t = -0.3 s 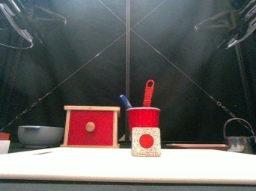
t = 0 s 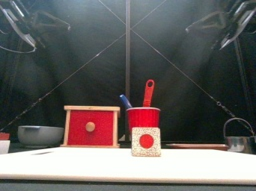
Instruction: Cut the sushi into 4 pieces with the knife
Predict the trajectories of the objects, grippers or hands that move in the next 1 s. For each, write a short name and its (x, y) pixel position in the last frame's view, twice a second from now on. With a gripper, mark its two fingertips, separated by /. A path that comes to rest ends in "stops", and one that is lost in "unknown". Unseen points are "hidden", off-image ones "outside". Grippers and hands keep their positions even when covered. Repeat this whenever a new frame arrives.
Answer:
left gripper: (70, 28)/(45, 48) (80, 36)/(52, 52) (74, 48)/(48, 60)
right gripper: (187, 31)/(212, 49) (152, 49)/(174, 53) (147, 78)/(152, 78)

